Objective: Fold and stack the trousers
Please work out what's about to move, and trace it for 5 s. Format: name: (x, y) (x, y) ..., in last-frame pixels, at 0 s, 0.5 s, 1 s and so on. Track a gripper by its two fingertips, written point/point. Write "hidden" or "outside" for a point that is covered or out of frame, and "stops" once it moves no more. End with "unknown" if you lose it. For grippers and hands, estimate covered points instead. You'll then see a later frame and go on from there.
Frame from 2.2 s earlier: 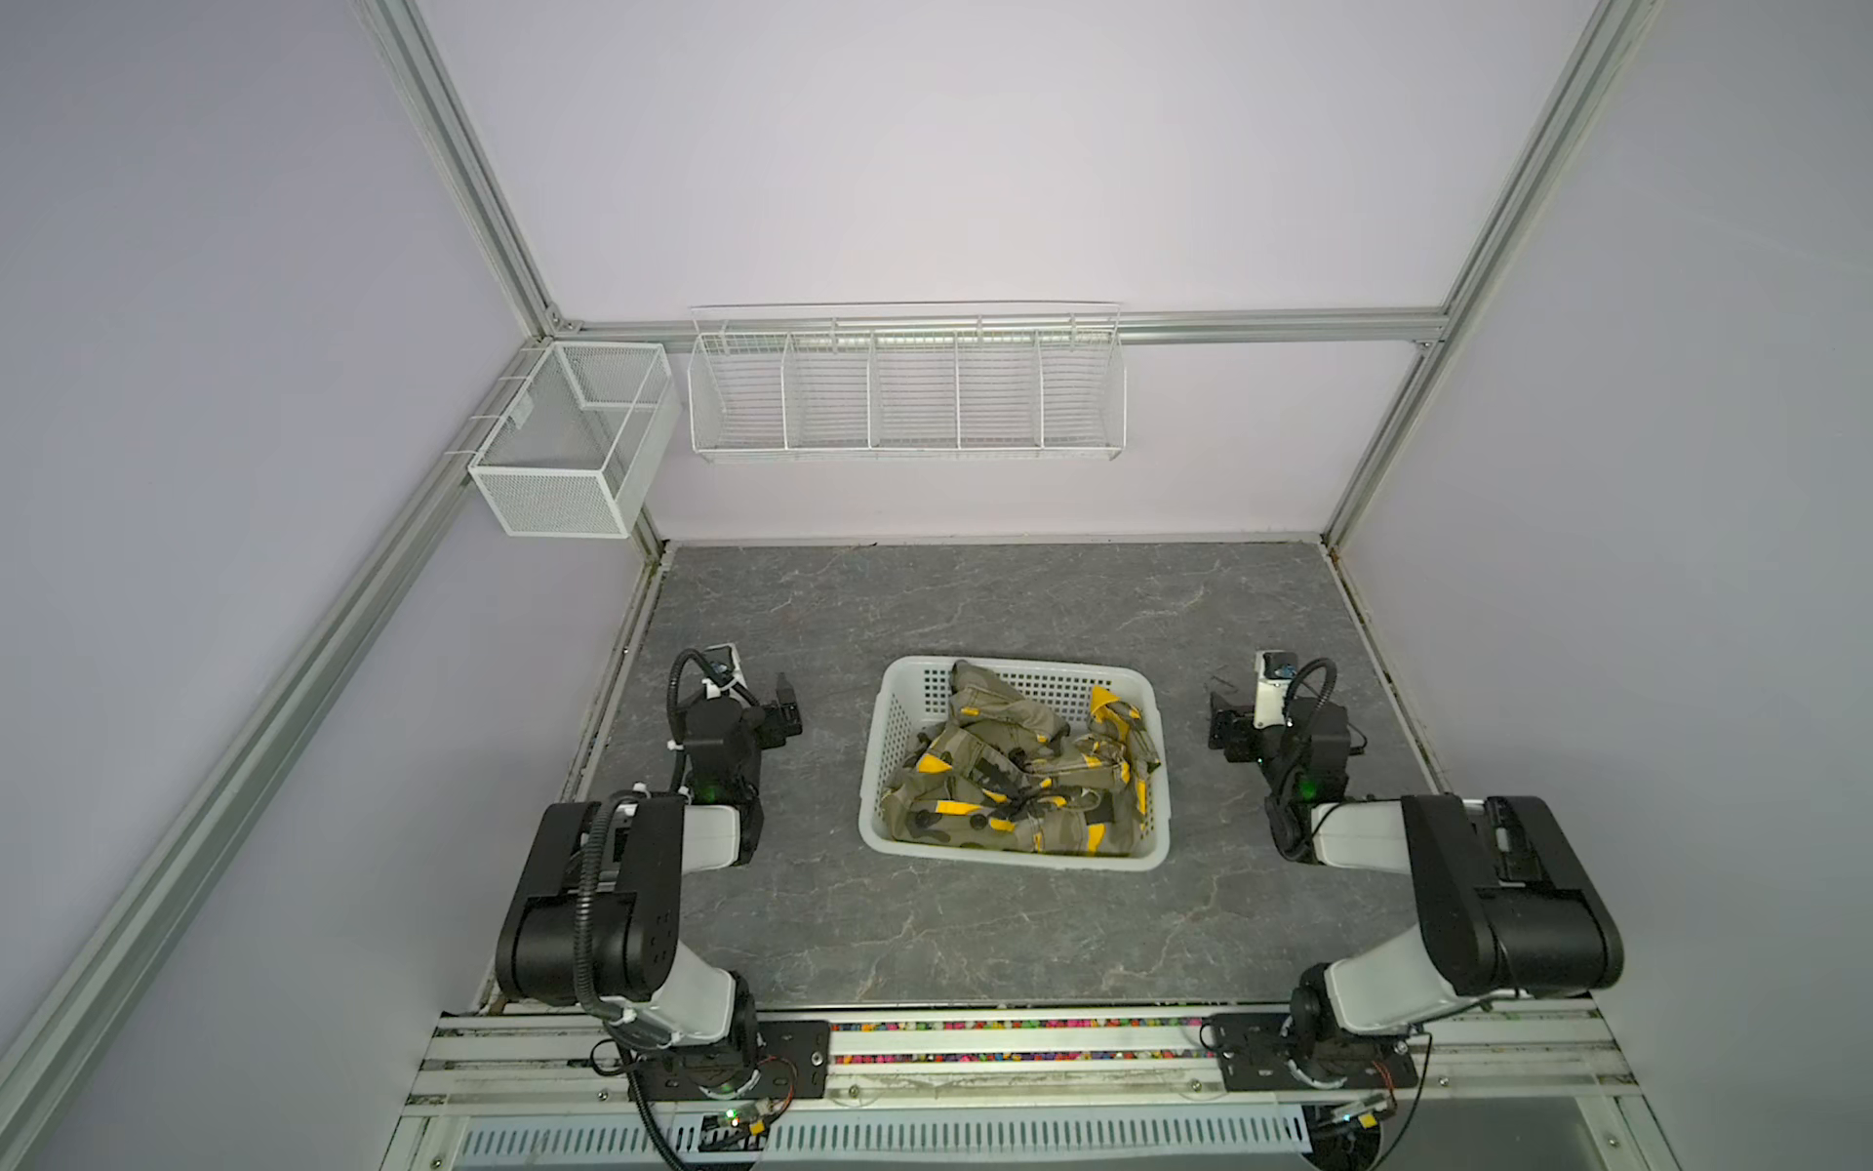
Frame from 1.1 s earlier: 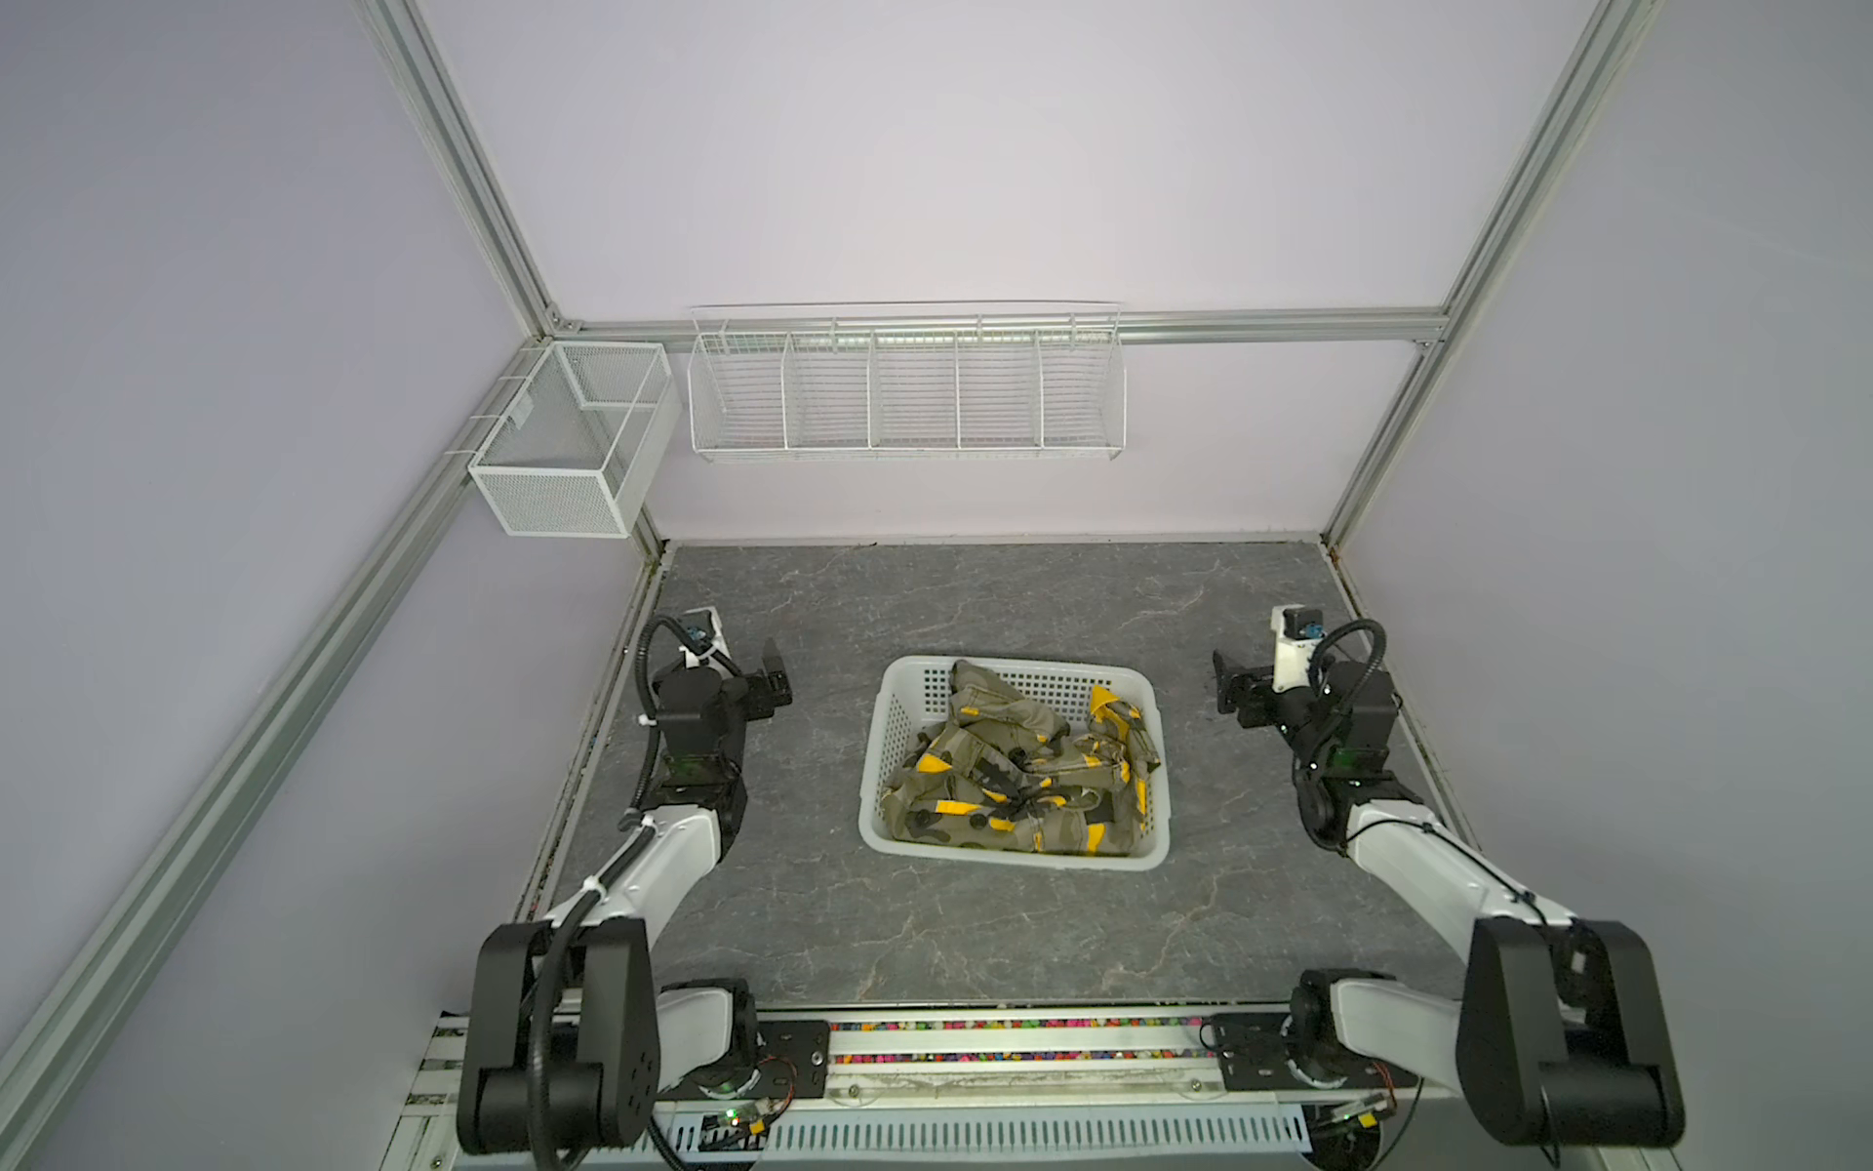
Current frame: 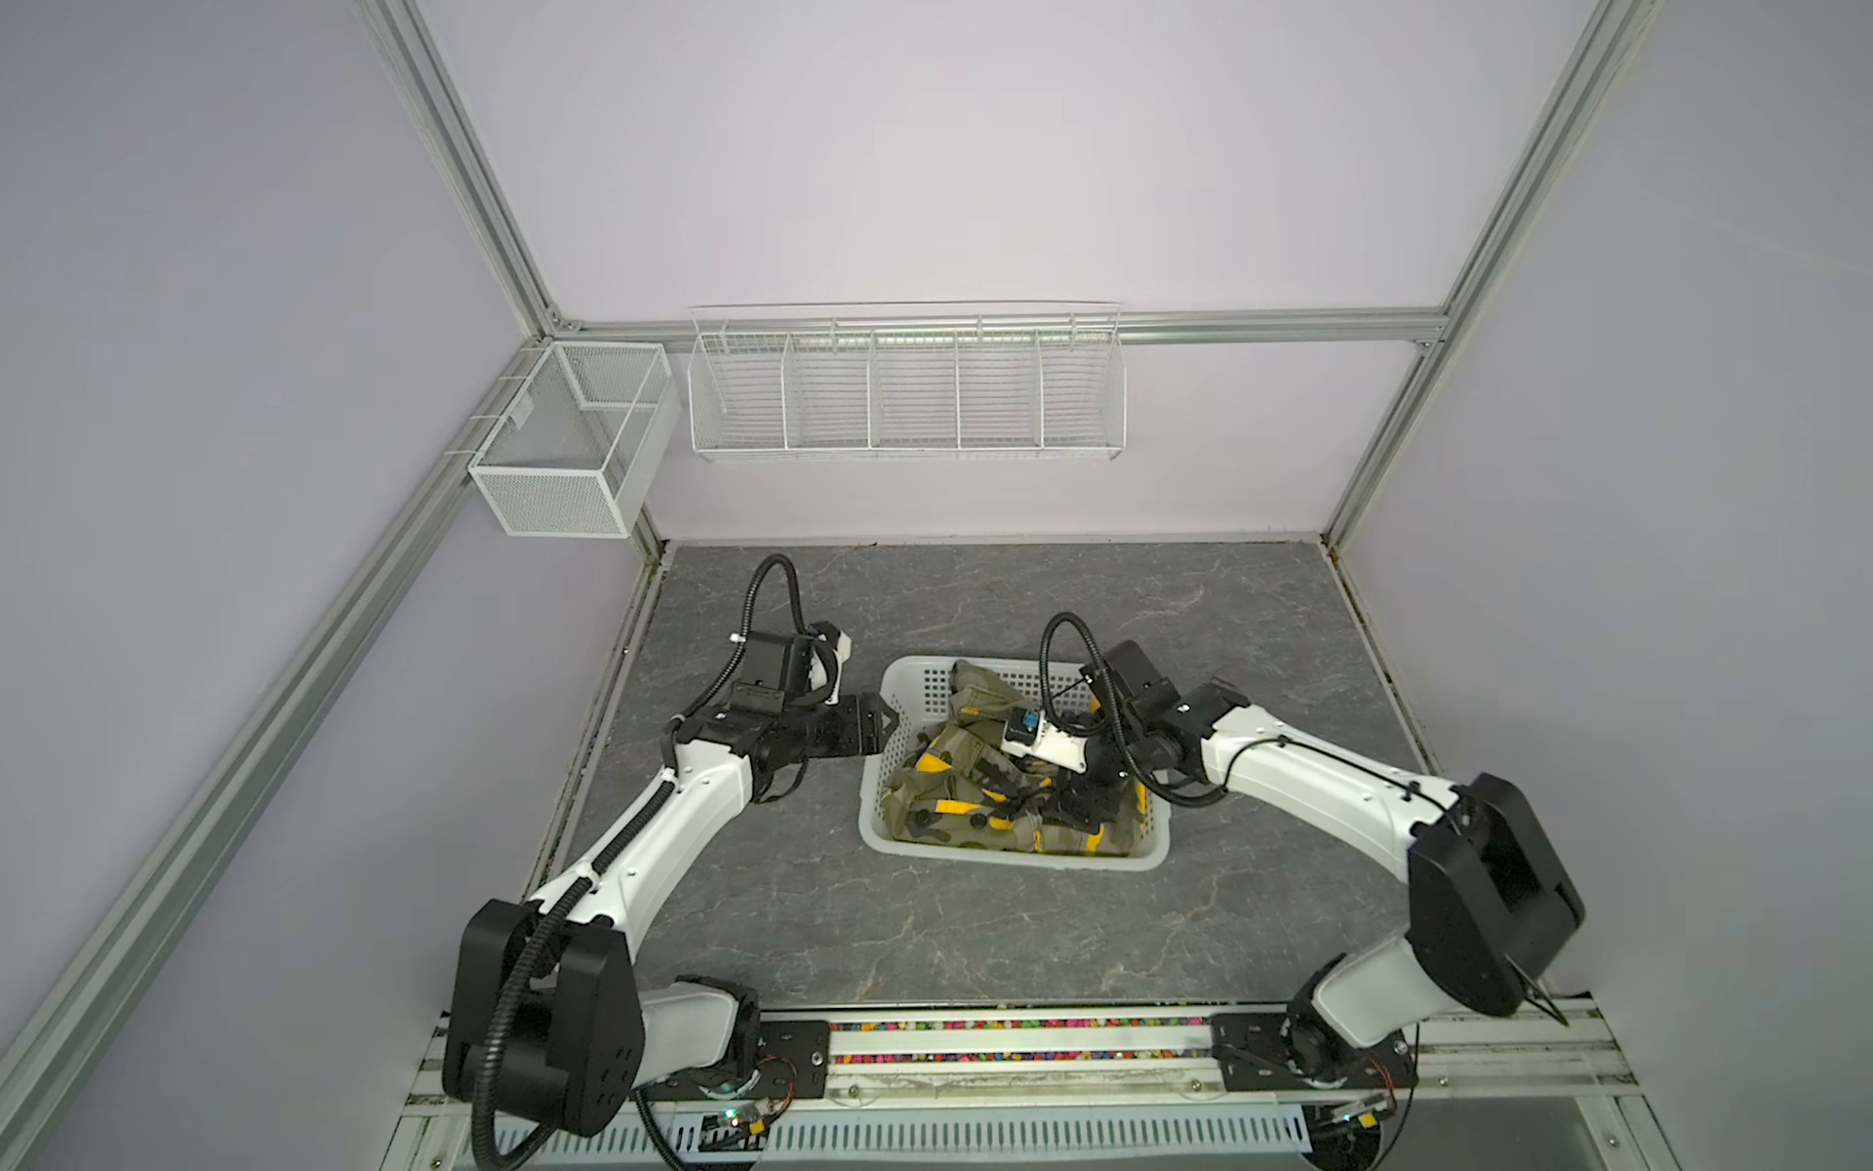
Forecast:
yellow and olive camouflage trousers: (1018, 776) (1018, 776) (1019, 766) (1032, 707) (1099, 638) (1175, 646) (1170, 725) (1138, 789) (1065, 828) (1032, 826) (1018, 835)
white perforated plastic basket: (1016, 761) (1016, 761) (1012, 756) (984, 711) (948, 644) (936, 612) (927, 597) (927, 583) (939, 571) stops
left gripper: (884, 700)/(893, 723) (879, 717)/(890, 736) (879, 718)/(890, 734) (862, 674)/(872, 694) (837, 618)/(849, 638) (826, 587)/(838, 608) (822, 577)/(832, 598) (824, 562)/(833, 582) (834, 539)/(846, 559) (838, 535)/(849, 563) (839, 571)/(851, 606)
right gripper: (1048, 790)/(1068, 817) (1028, 797)/(1046, 815) (1039, 767)/(1050, 779) (1102, 693)/(1109, 706) (1213, 662)/(1219, 676) (1269, 677)/(1275, 691) (1231, 715)/(1237, 730) (1161, 746)/(1168, 760) (1042, 767)/(1051, 779) (1015, 762)/(1030, 776) (1035, 763)/(1059, 785)

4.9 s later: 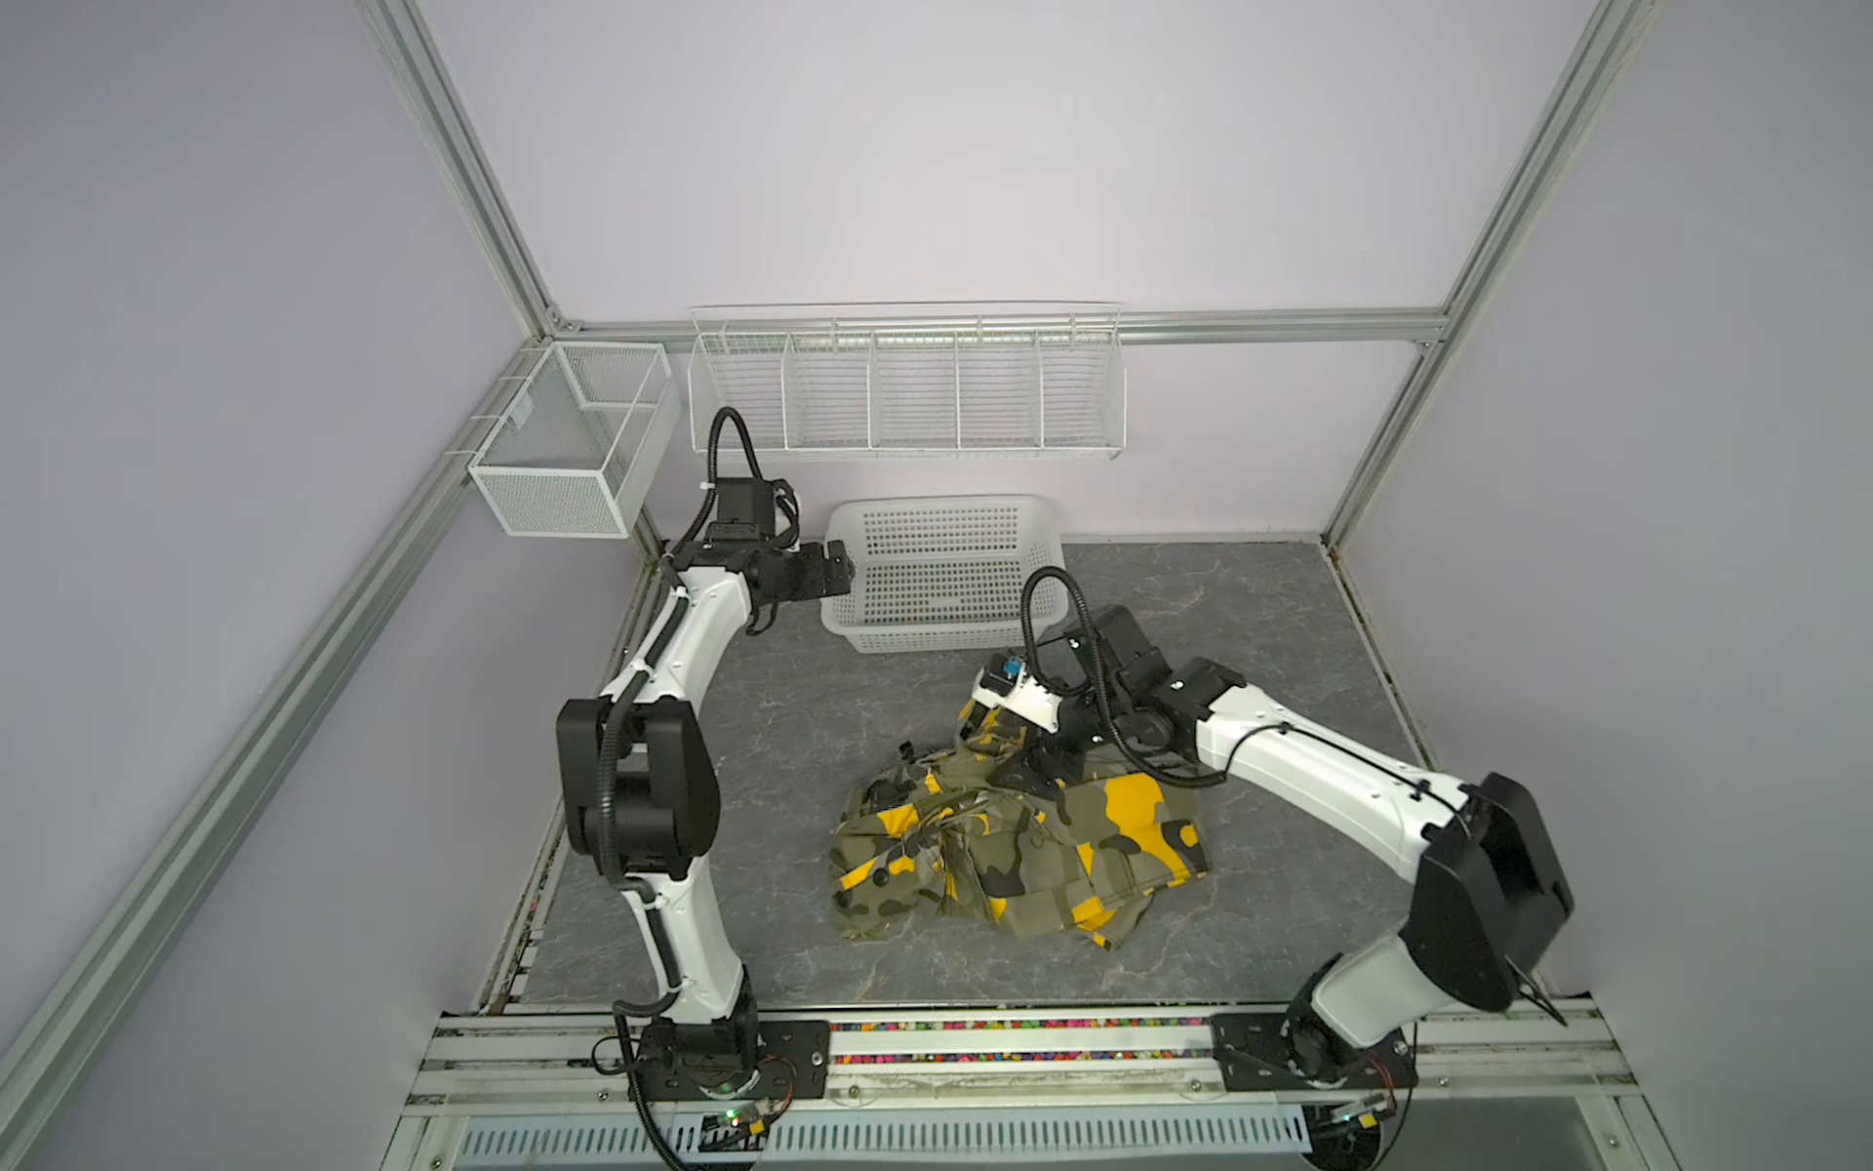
yellow and olive camouflage trousers: (1018, 837) (1018, 829) (1016, 834) (1016, 834) (1026, 810) (1050, 747) (1054, 727) (1034, 775) (1024, 787) stops
left gripper: (840, 542)/(852, 577) (834, 687)/(848, 722) (829, 796)/(838, 830) (847, 825)/(853, 847) (870, 763)/(873, 777) (907, 645)/(910, 657) (913, 623)/(916, 635) (862, 694)/(865, 706) (838, 723)/(841, 741) (828, 739)/(831, 763) (836, 740)/(839, 765)
right gripper: (1027, 755)/(1051, 776) (1060, 791)/(1084, 814) (995, 757)/(1015, 777) (1001, 735)/(1013, 749) (1028, 706)/(1037, 717) (1090, 624)/(1097, 637) (1088, 599)/(1095, 613) (991, 676)/(999, 688) (960, 695)/(973, 713) (971, 711)/(989, 735) (1080, 765)/(1098, 796)

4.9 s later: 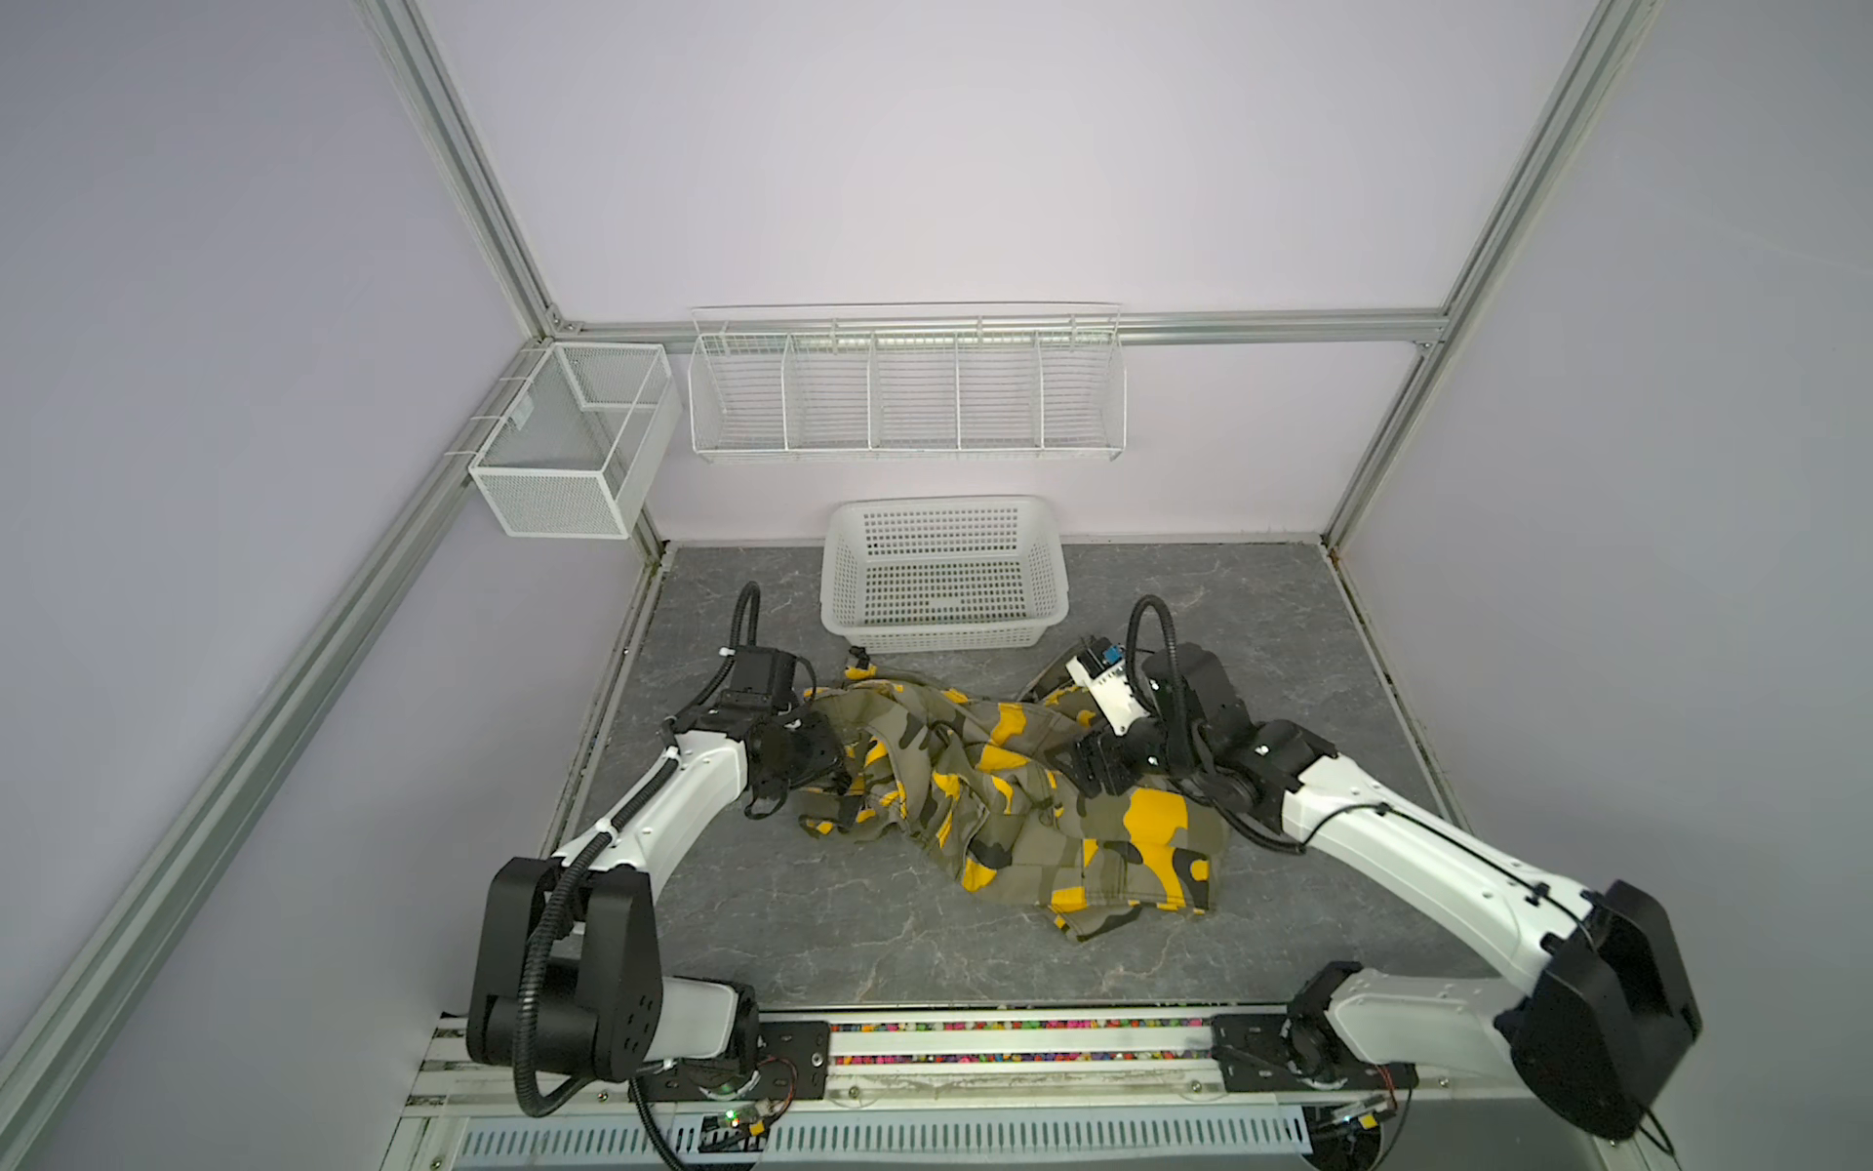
yellow and olive camouflage trousers: (1018, 790) (1018, 790) (1023, 761) (1036, 717) (1049, 673) (1041, 709) (1021, 747) stops
left gripper: (837, 744)/(840, 770) (834, 726)/(837, 747) (823, 677)/(826, 691) (800, 645)/(802, 658) (776, 613)/(779, 625) (779, 679)/(782, 693) (771, 764)/(773, 778) (761, 787)/(761, 801) (759, 783)/(759, 797) (763, 768)/(763, 782) (755, 680)/(757, 694)
right gripper: (1062, 755)/(1083, 785) (1153, 805)/(1159, 840) (1200, 779)/(1203, 796) (1241, 715)/(1242, 733) (1281, 652)/(1281, 669) (1247, 686)/(1251, 702) (1188, 749)/(1203, 771) (1144, 846)/(1180, 872) (1105, 844)/(1139, 861) (1114, 816)/(1132, 826) (1177, 752)/(1189, 761)

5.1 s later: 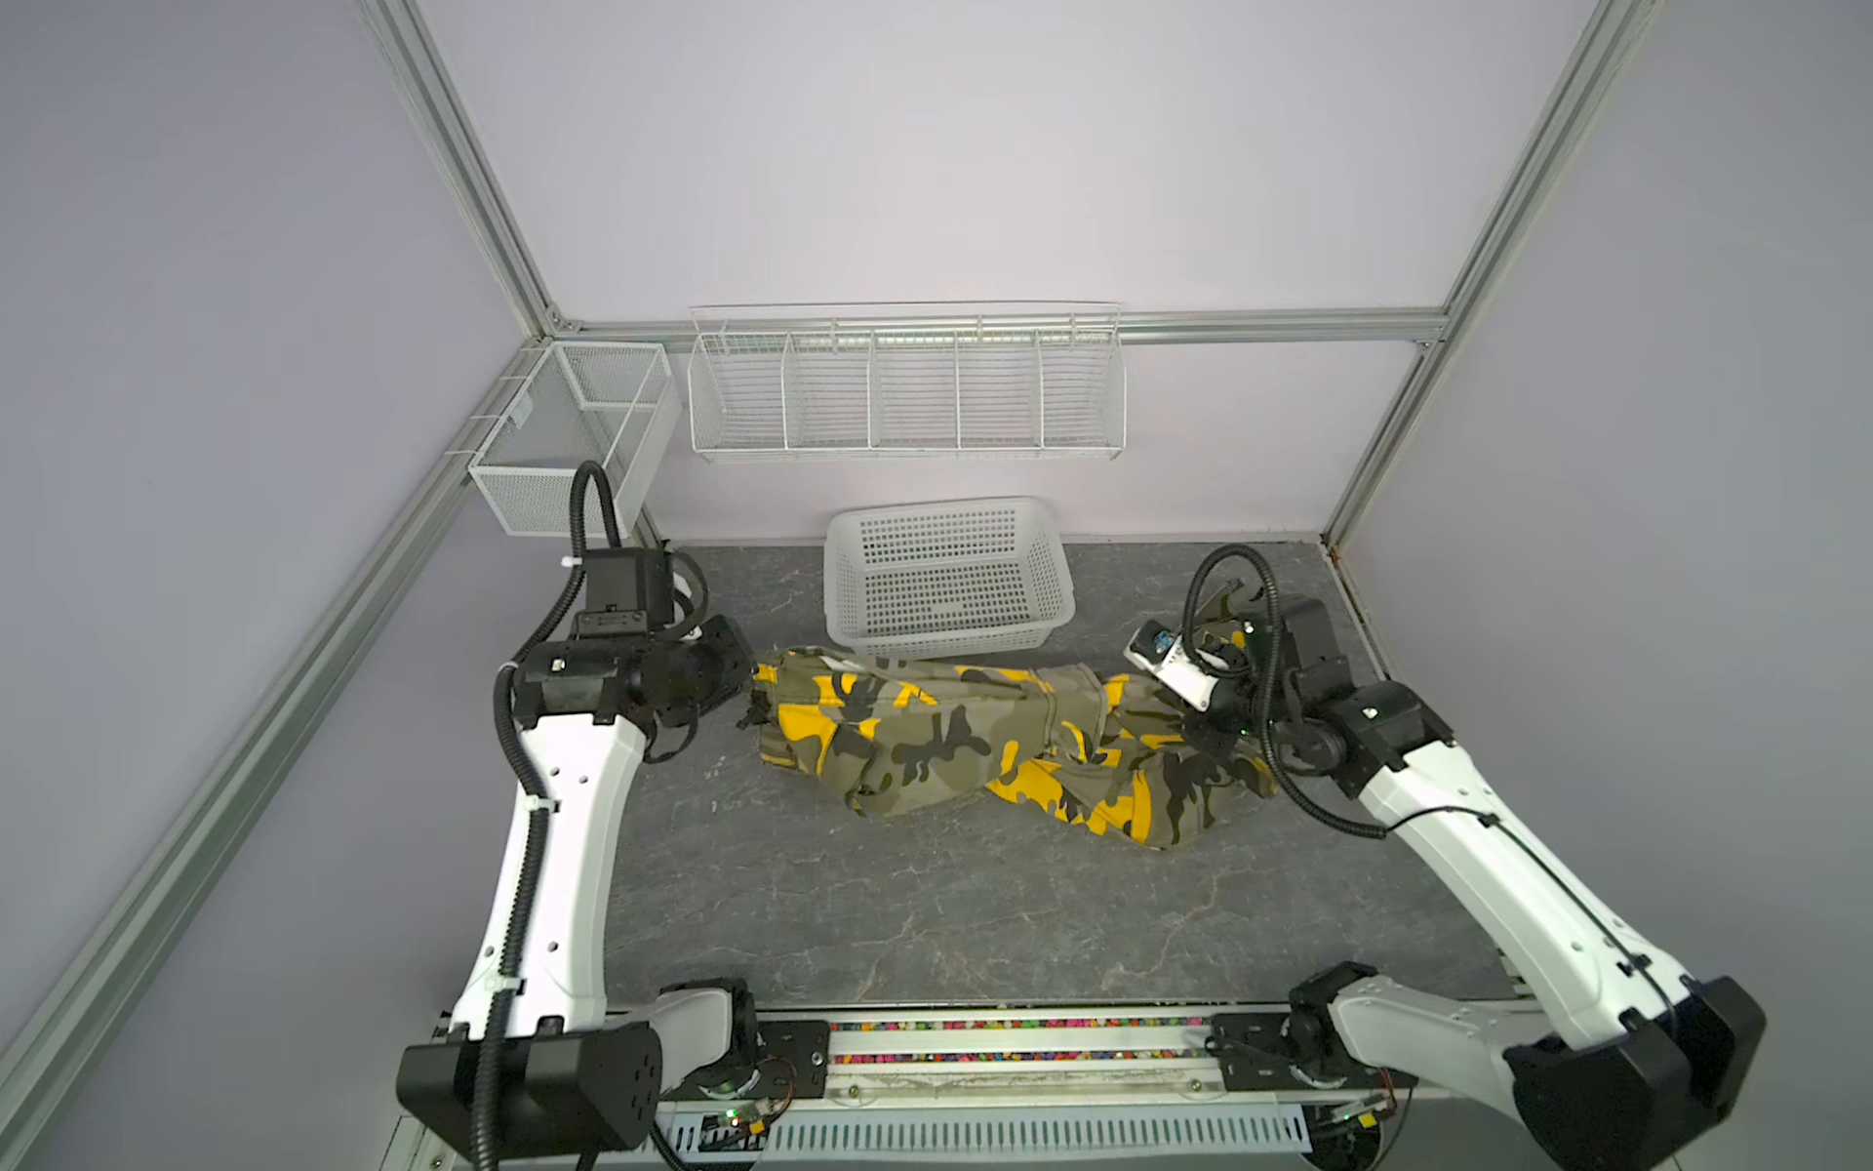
yellow and olive camouflage trousers: (1018, 738) (1030, 679) (1015, 760) (1001, 793) (989, 811) (989, 811) (986, 806) (966, 793) (950, 785) (961, 786) (972, 787)
left gripper: (752, 659)/(755, 673) (770, 553)/(773, 568) (770, 739)/(770, 756) (759, 792)/(755, 814) (756, 811)/(747, 838) (788, 826)/(777, 854) (797, 832)/(785, 858) (766, 819)/(756, 840) (761, 794)/(753, 817) (807, 766)/(798, 795) (852, 738)/(843, 773)
right gripper: (1191, 738)/(1203, 747) (1238, 706)/(1250, 717) (1162, 884)/(1179, 893) (1143, 869)/(1165, 887) (1151, 810)/(1176, 837) (1216, 763)/(1229, 793) (1251, 730)/(1255, 756) (1223, 715)/(1226, 732) (1198, 709)/(1200, 730) (1215, 727)/(1214, 754) (1232, 744)/(1229, 779)

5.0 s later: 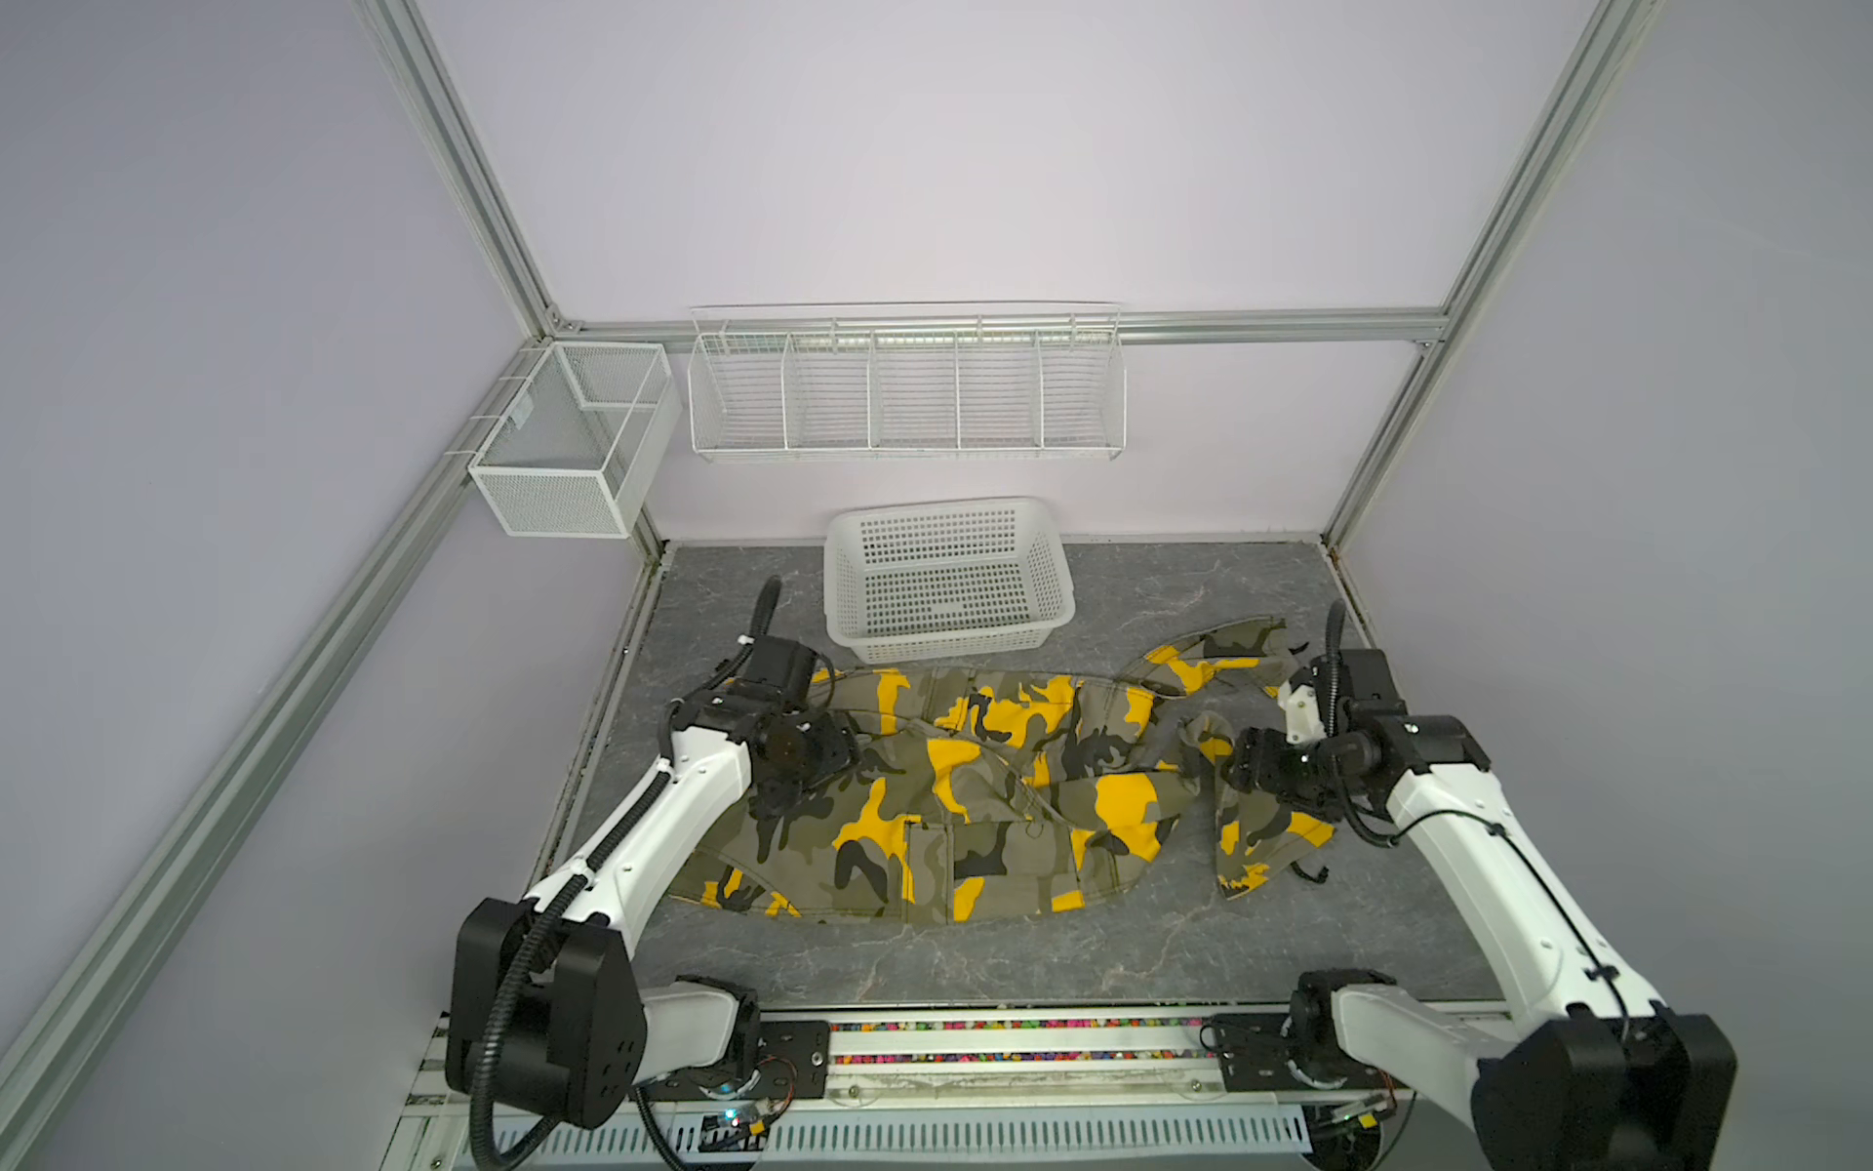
left gripper: (852, 738)/(843, 773) (907, 779)/(895, 811) (890, 826)/(878, 849) (846, 823)/(834, 846) (847, 808)/(835, 832) (848, 793)/(836, 819) (851, 781)/(839, 807) (861, 779)/(849, 806) (863, 784)/(852, 810) (860, 795)/(848, 820) (854, 807)/(843, 830)
right gripper: (1232, 744)/(1229, 779) (1214, 808)/(1223, 834) (1267, 767)/(1273, 782) (1367, 767)/(1370, 785) (1369, 739)/(1367, 765) (1371, 711)/(1365, 745) (1367, 696)/(1356, 737) (1343, 744)/(1334, 785) (1348, 798)/(1370, 835) (1337, 749)/(1345, 766) (1272, 682)/(1273, 706)

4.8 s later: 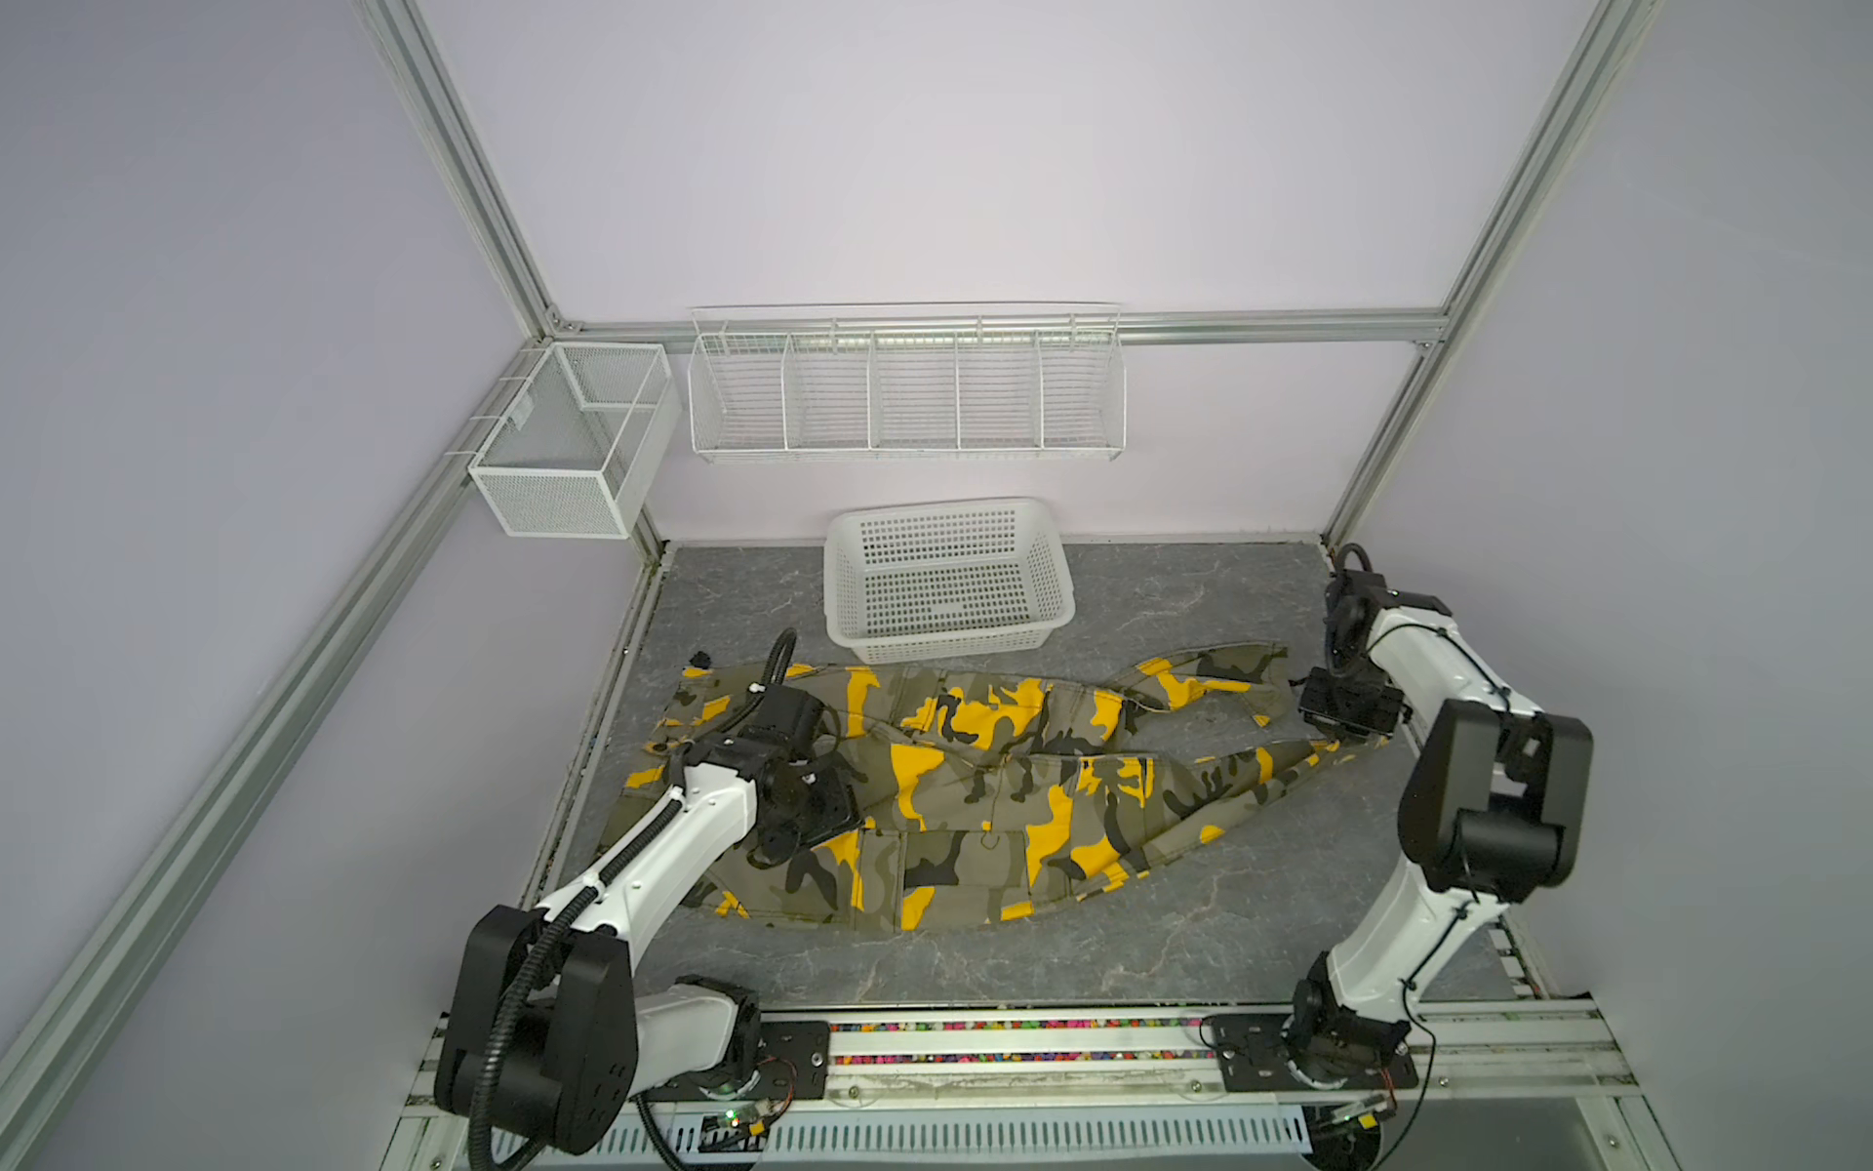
yellow and olive camouflage trousers: (966, 790) (966, 793) (966, 793) (966, 793) (976, 800) (993, 811) (1001, 817) stops
left gripper: (854, 802)/(843, 826) (856, 809)/(844, 833) (862, 801)/(850, 824) (869, 796)/(857, 820) (865, 794)/(853, 818) (867, 762)/(855, 787) (866, 762)/(852, 786) (870, 750)/(858, 776) (882, 708)/(875, 737) (893, 704)/(885, 729) (875, 710)/(866, 734)
right gripper: (1302, 697)/(1308, 711) (1251, 673)/(1250, 705) (1304, 700)/(1308, 730) (1308, 706)/(1314, 723) (1371, 760)/(1379, 777) (1385, 782)/(1403, 815) (1319, 785)/(1344, 829) (1277, 747)/(1297, 787) (1274, 681)/(1284, 712) (1280, 665)/(1287, 685) (1347, 716)/(1353, 734)

